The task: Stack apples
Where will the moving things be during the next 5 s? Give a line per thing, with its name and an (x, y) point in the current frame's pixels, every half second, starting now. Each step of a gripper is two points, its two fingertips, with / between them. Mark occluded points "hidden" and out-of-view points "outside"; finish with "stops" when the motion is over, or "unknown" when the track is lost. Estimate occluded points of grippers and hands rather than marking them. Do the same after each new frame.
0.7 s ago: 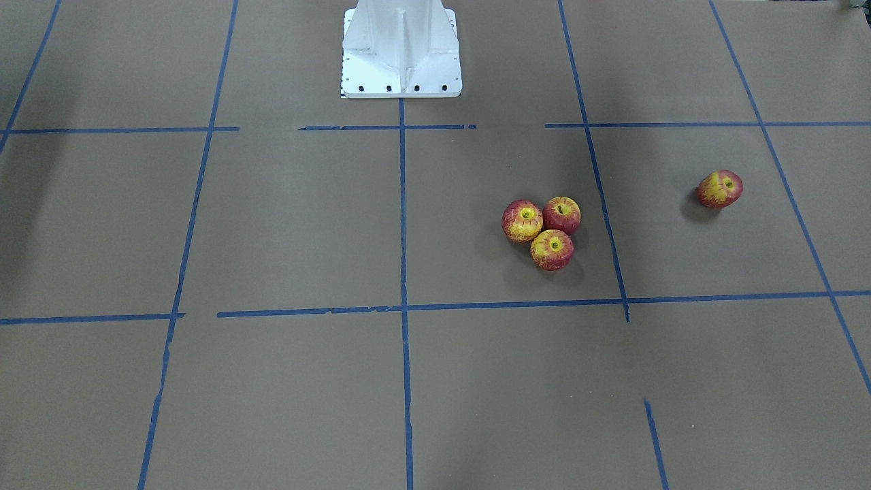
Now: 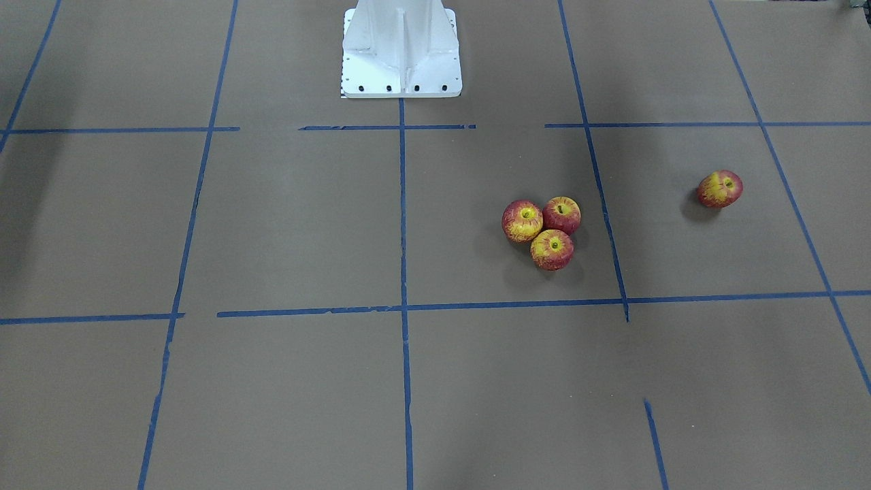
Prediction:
red-yellow apple: (720, 189) (720, 189) (720, 189) (720, 189) (719, 189) (718, 189) (717, 189) (671, 196) (616, 203) (590, 207) (566, 210)
robot's left gripper: outside outside/(865, 154) (806, 179)/(762, 172) (766, 191)/(722, 186) (749, 196)/(707, 192) (741, 195)/(699, 191) (730, 194)/(697, 190) (682, 194)/(648, 194) (610, 202)/(574, 207) (580, 211)/(545, 217) (572, 210)/(537, 216)

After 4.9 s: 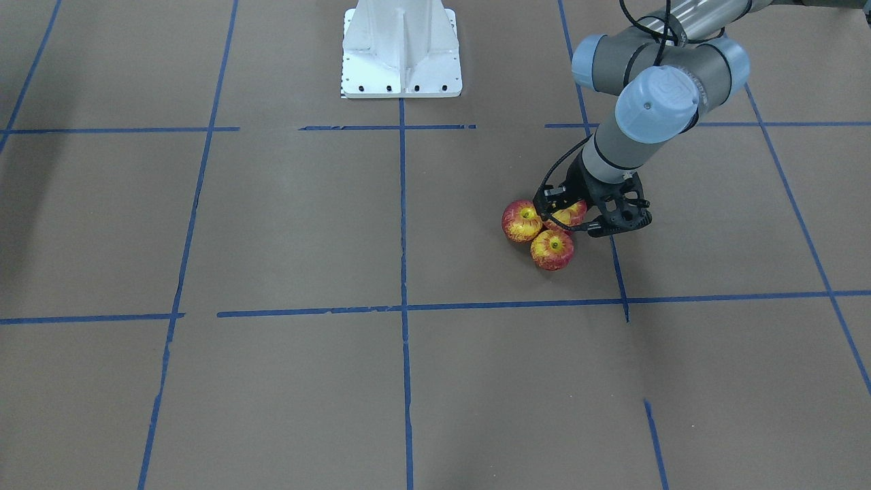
robot's left gripper: (573, 210)/(538, 216) (567, 209)/(532, 215) (567, 210)/(531, 216) (567, 211)/(532, 217) (580, 209)/(534, 217) (660, 210)/(607, 216) (823, 210)/(762, 209) outside outside outside outside

